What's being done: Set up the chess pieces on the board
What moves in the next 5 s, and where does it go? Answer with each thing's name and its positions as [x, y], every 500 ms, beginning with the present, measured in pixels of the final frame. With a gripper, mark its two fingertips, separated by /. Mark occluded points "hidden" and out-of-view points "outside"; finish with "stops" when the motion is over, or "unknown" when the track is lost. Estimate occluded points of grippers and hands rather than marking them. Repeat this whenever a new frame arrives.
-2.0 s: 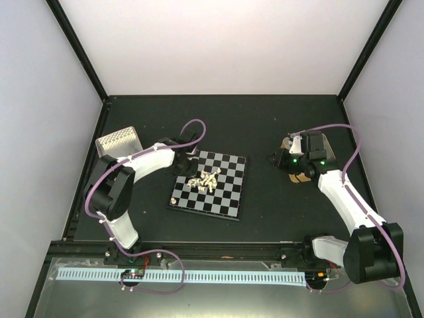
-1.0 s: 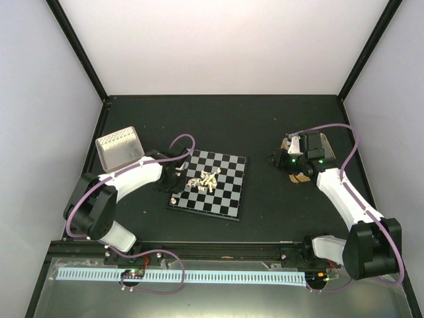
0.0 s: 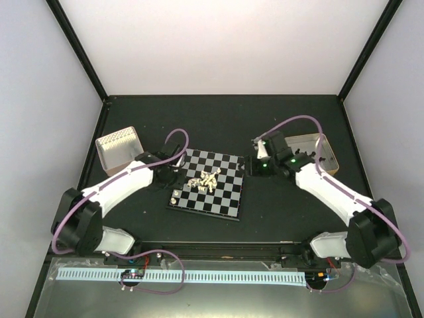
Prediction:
white rook: [213, 176] [213, 176] hidden hidden hidden hidden hidden [233, 211] stops
left gripper: [175, 185]/[182, 188] [186, 166]/[186, 178] [187, 166]/[186, 178] [187, 166]/[186, 178] [188, 167]/[187, 179] [188, 168]/[187, 179] [188, 168]/[187, 179] [188, 167]/[187, 179] [186, 165]/[185, 177] stops
right gripper: [240, 164]/[242, 173] [215, 171]/[219, 180] [210, 174]/[215, 180] [213, 177]/[217, 181] [227, 197]/[232, 199] [229, 208]/[234, 210] [230, 210]/[235, 212] [222, 190]/[229, 194] [214, 169]/[221, 172] stops

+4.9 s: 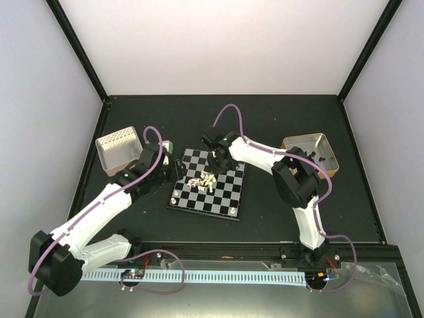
right gripper: [215, 170]/[220, 172] [220, 174]/[224, 176] [229, 193]/[233, 195] [229, 199]/[234, 201] [229, 201]/[234, 203] [229, 201]/[234, 203] [230, 204]/[234, 206] [229, 205]/[236, 207] [213, 184]/[219, 188] [208, 180]/[214, 183] [211, 183]/[216, 185]

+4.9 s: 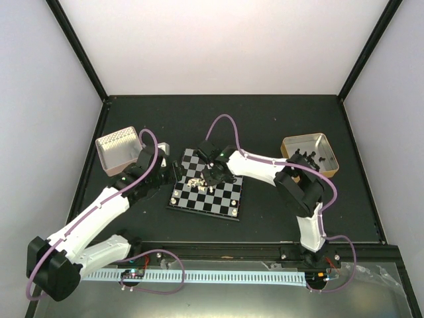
white king: hidden hidden [209, 179] [209, 179] [209, 179] [209, 179] [209, 179] [211, 182] [213, 183] [215, 184] hidden
right gripper: [209, 182]/[214, 184] [217, 190]/[222, 192] [223, 197]/[228, 199] [224, 202]/[229, 204] [223, 201]/[229, 204] [217, 184]/[223, 187] [206, 173]/[213, 175] [208, 176]/[215, 178] [211, 178]/[217, 181] [214, 179]/[218, 183] [215, 181]/[219, 185]

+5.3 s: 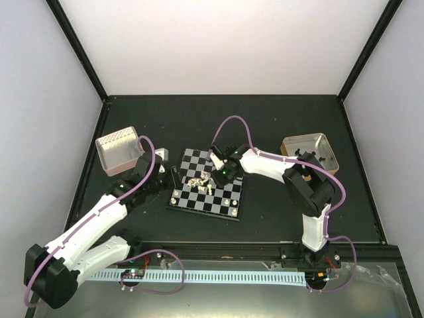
white king: hidden [213, 170] [207, 171] [202, 170] [200, 167] [208, 158] [210, 149] [209, 146] [208, 148] [190, 159] [168, 170]
left gripper: [180, 171]/[180, 183] [191, 171]/[189, 182] [202, 167]/[200, 176] [203, 167]/[202, 173] [200, 165]/[200, 169] [203, 154]/[203, 158] [204, 145]/[204, 149] [203, 142]/[203, 146] [203, 144]/[203, 148] [187, 155]/[187, 159] [167, 167]/[167, 172]
right gripper: [215, 182]/[220, 185] [215, 171]/[217, 176] [210, 169]/[211, 174] [206, 168]/[206, 173] [206, 165]/[208, 174] [215, 150]/[217, 158] [217, 144]/[217, 151] [215, 144]/[215, 149] [215, 147]/[215, 152] [213, 168]/[216, 172] [212, 191]/[217, 194]

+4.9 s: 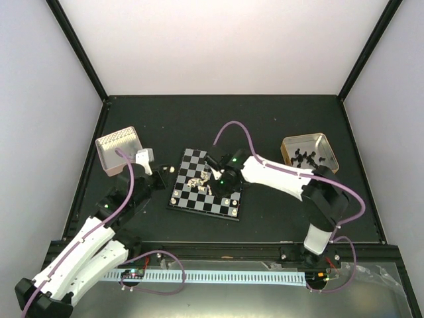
white king: [169, 170] [162, 170] [166, 171] [196, 199] hidden hidden hidden hidden hidden hidden [207, 207]
white pawn: [207, 176] hidden [217, 201] [217, 201] [217, 201] [217, 201] [217, 201] [217, 201] [217, 201] hidden [217, 201]
left gripper: [168, 167]/[168, 172] [162, 167]/[162, 172] [166, 168]/[166, 174] [196, 196]/[194, 202] [208, 205]/[203, 209] [208, 205]/[204, 209] [209, 205]/[204, 209] [210, 205]/[205, 209] [211, 205]/[205, 211] [216, 198]/[212, 208] [186, 181]/[183, 194]
right gripper: [211, 190]/[217, 193] [213, 198]/[217, 200] [213, 199]/[219, 201] [226, 185]/[231, 194] [235, 176]/[237, 189] [235, 177]/[238, 190] [236, 177]/[238, 190] [236, 177]/[238, 190] [237, 177]/[238, 190] [235, 177]/[238, 190] [218, 173]/[221, 183]

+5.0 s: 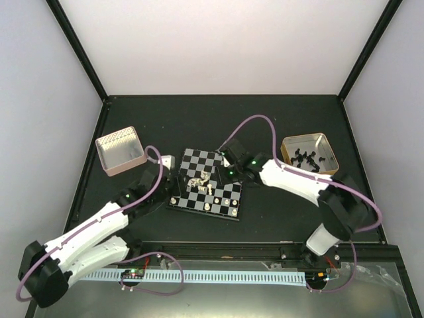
white pawn: [203, 174] [203, 174] [203, 174] hidden hidden [203, 174] hidden hidden hidden [210, 198] [210, 198]
left gripper: [184, 180]/[181, 193] [176, 179]/[174, 192] [173, 178]/[171, 191] stops
right gripper: [217, 172]/[220, 183] [206, 174]/[211, 181] [204, 175]/[210, 181] [203, 175]/[209, 180] [203, 175]/[208, 179] [206, 178]/[211, 181] [206, 197]/[211, 199] [207, 199]/[211, 201] [206, 198]/[212, 200] [204, 191]/[210, 193] [203, 190]/[209, 193]

